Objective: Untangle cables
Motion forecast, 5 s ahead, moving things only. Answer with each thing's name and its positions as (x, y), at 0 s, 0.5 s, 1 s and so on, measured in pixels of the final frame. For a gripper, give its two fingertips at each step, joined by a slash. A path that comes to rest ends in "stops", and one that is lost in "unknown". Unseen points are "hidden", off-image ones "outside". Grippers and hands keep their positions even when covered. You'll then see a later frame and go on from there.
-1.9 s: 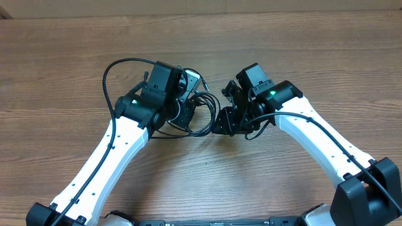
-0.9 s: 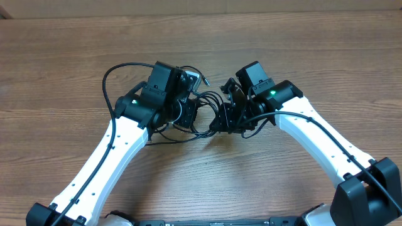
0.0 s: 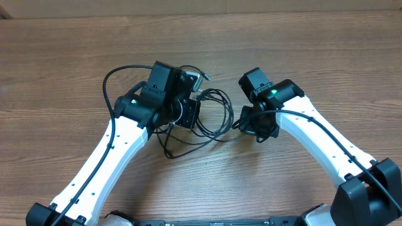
black USB cable: (203, 125) (202, 125) (200, 125) (197, 125) (194, 126) (191, 126) (189, 126) (191, 126) (192, 126) (193, 126) (197, 127)
black cable with silver plug: (204, 111) (202, 111) (201, 111) (198, 110) (194, 109) (191, 108) (190, 108) (195, 107) (197, 107) (194, 107) (191, 107)
black cable with slim plugs: (195, 131) (194, 131) (192, 131) (190, 131) (188, 132) (186, 133) (185, 133) (188, 132) (189, 132) (191, 131) (198, 131)
robot's left gripper: (197, 112)/(197, 112) (197, 111)/(197, 111) (198, 112)/(198, 112) (198, 111)/(198, 111) (195, 110)/(195, 110) (186, 104)/(186, 104) (184, 103)/(184, 103) (194, 100)/(194, 100) (197, 101)/(197, 101) (197, 101)/(197, 101) (182, 105)/(182, 105)
robot's right gripper: (250, 131)/(253, 132) (229, 125)/(245, 126) (220, 120)/(232, 119) (227, 120)/(228, 120) (244, 130)/(245, 130) (246, 123)/(262, 126) (210, 133)/(224, 130) (208, 125)/(216, 123) (213, 123)/(219, 122) (214, 130)/(215, 130) (232, 127)/(232, 127)

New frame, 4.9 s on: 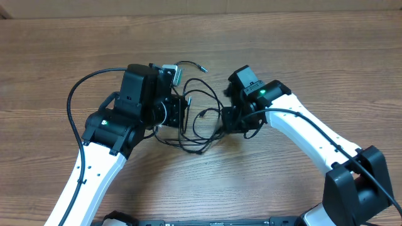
black USB cable: (196, 127) (203, 128) (192, 126) (199, 118) (207, 111) (197, 129) (200, 141) (203, 146) (202, 146) (215, 129) (276, 106)
black cable with silver plug: (192, 107) (189, 107) (180, 100) (193, 90) (207, 80) (182, 104) (185, 109) (187, 110) (187, 110) (187, 110) (189, 104)
black cable with slim plugs: (195, 131) (209, 132) (198, 131) (199, 128) (200, 124) (205, 130) (203, 132) (202, 133) (202, 133) (206, 132) (218, 123)
robot's left gripper: (186, 104)/(186, 104) (168, 106)/(168, 106) (166, 92)/(166, 92) (196, 97)/(197, 97) (197, 71)/(197, 72) (164, 94)/(169, 95) (147, 108)/(160, 109) (147, 109)/(158, 110) stops
robot's right gripper: (226, 129)/(226, 129) (265, 125)/(265, 125) (259, 118)/(266, 120) (236, 112)/(251, 114) (231, 127)/(246, 127) (243, 123)/(260, 125) (218, 125)/(237, 124) (225, 131)/(239, 129) (236, 129)/(236, 129) (243, 93)/(243, 93) (344, 41)/(344, 41)

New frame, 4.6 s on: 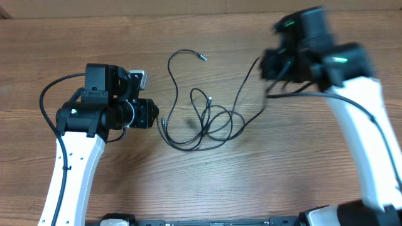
black USB cable: (234, 116) (291, 102) (343, 96) (315, 74) (294, 58) (278, 58) (258, 86) (225, 105) (217, 107) (211, 110) (204, 113)
black cable with silver plug: (186, 108) (191, 103) (194, 99) stops
black cable with slim plugs: (207, 130) (223, 120) (235, 113) (234, 112) (232, 110) stops
robot's left gripper: (147, 111)/(158, 112) (147, 111)/(158, 112) (147, 111)/(158, 112) (147, 111)/(158, 111) (147, 110)/(158, 111) (147, 110)/(158, 111) (148, 108)/(160, 108) (163, 96)/(177, 99) (174, 78)/(186, 92) (174, 59)/(188, 78) (177, 65)/(185, 76)
robot's right gripper: (263, 67)/(263, 67) (364, 50)/(364, 50) outside (340, 37)/(340, 37) outside outside (251, 42)/(251, 42) (195, 73)/(195, 73) (193, 79)/(193, 79) (186, 87)/(186, 87) (186, 88)/(186, 88)

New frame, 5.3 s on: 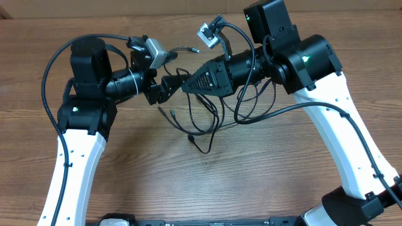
black USB cable: (203, 113) (200, 110) (195, 110) (193, 119) (150, 116) (74, 105) (47, 113) (45, 120) (38, 122) stops
robot's left gripper: (178, 57)/(190, 76) (183, 52)/(189, 64) (186, 44)/(194, 71) (193, 71)/(193, 71) (163, 57)/(163, 57) (41, 72)/(41, 72) (5, 78)/(5, 77) (13, 85)/(41, 62) (96, 61)/(121, 49) (164, 82)/(192, 74) (185, 94)/(206, 80)
robot's right gripper: (186, 88)/(186, 88) (184, 92)/(184, 92) (181, 93)/(181, 93) (182, 93)/(182, 93) (210, 86)/(228, 85) (275, 69)/(295, 75) (276, 73)/(296, 79) (276, 76)/(297, 82) (279, 81)/(304, 88) (303, 76)/(330, 89) (303, 76)/(330, 89)

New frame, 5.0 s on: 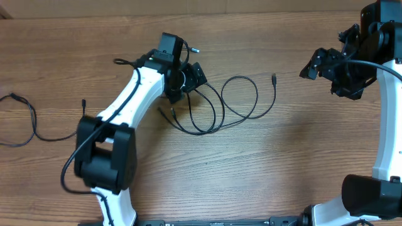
black cable with silver plug: (194, 99) (194, 98) (144, 74) (88, 66) (39, 99) (32, 120) (47, 129) (57, 134) stops
robot's left gripper: (187, 94)/(206, 81) (204, 84)/(204, 84) outside (35, 30)/(35, 30) outside outside outside/(5, 55) (105, 38)/(139, 31) (190, 57)/(220, 72) (228, 81)/(254, 97) (235, 99)/(259, 115)
robot's right gripper: (303, 76)/(330, 89) (303, 76)/(330, 89) (303, 76)/(330, 88) (303, 76)/(330, 89) (303, 76)/(330, 88) (303, 76)/(330, 88) (303, 76)/(330, 88) (321, 74)/(346, 91) (343, 96)/(370, 123) (324, 131)/(352, 156) (294, 144)/(323, 159)

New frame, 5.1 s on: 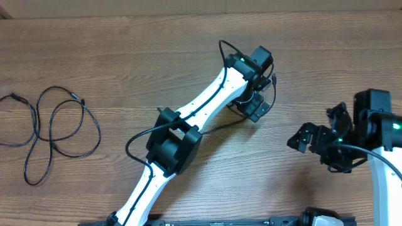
black cable with slim plugs: (231, 109) (231, 109) (231, 109) (232, 107) (232, 105) (233, 103) (211, 85) (129, 74) (81, 92) (45, 117) (64, 110)
robot's left gripper: (236, 103)/(259, 118) (230, 105)/(252, 122) (231, 115)/(246, 127) (235, 122)/(244, 129) (234, 127)/(238, 130) (234, 114)/(234, 114) (162, 56)/(162, 56) (63, 50)/(64, 50) outside (3, 78)/(11, 71) (19, 79)/(43, 58)
robot's right gripper: (289, 144)/(319, 158) (286, 143)/(316, 156) (286, 142)/(316, 155) (286, 142)/(316, 155) (286, 142)/(316, 155) (286, 142)/(316, 155) (286, 142)/(316, 155) (286, 143)/(316, 155) (286, 142)/(316, 155) (286, 143)/(316, 155) (287, 138)/(316, 150)

